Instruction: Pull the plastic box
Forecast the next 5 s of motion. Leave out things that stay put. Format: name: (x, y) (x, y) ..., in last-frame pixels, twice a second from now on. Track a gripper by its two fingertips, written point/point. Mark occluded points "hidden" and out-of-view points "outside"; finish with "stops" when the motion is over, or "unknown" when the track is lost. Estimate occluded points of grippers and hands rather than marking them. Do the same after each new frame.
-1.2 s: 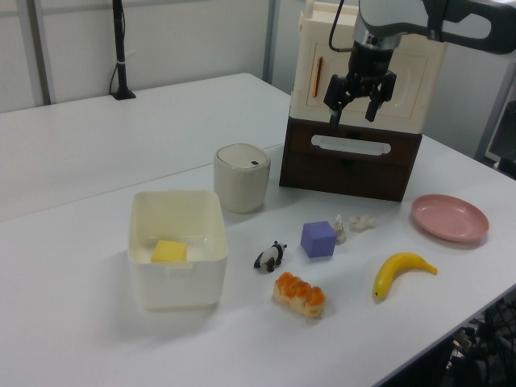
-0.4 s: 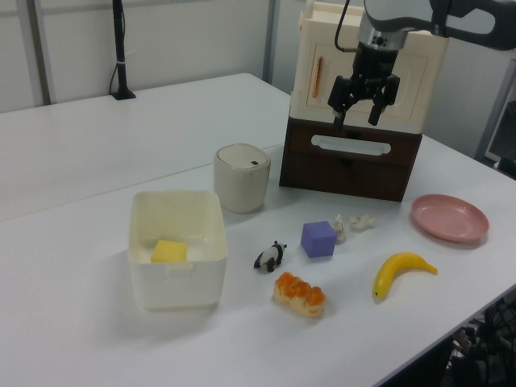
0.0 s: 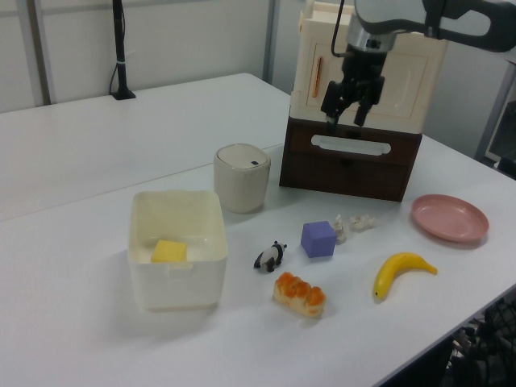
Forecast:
translucent white plastic box: (177, 249) (177, 249) (177, 249) (177, 249) (177, 249) (180, 248) (190, 247) (205, 246) (229, 242) (247, 239) (249, 239)
yellow cube: (169, 256) (169, 256) (169, 256) (169, 256) (169, 256) (171, 255) (180, 255) (194, 253) (217, 250) (234, 247) (236, 247)
toy panda: (270, 256) (270, 256) (270, 256) (270, 256) (270, 256) (270, 256) (270, 256) (270, 256) (279, 256) (290, 254) (292, 254)
orange-topped bread roll: (299, 294) (299, 294) (299, 294) (299, 294) (299, 294) (299, 294) (299, 294) (299, 294) (303, 295) (309, 297) (310, 298)
gripper: (359, 125)/(332, 133) (317, 140)/(309, 156) (238, 147)/(241, 171) (185, 184)/(185, 211) (184, 195)/(183, 221) (208, 216)/(209, 240) (230, 222)/(233, 246) (237, 217)/(240, 241) (263, 214)/(268, 238) (281, 205)/(287, 228) (267, 162)/(245, 178)

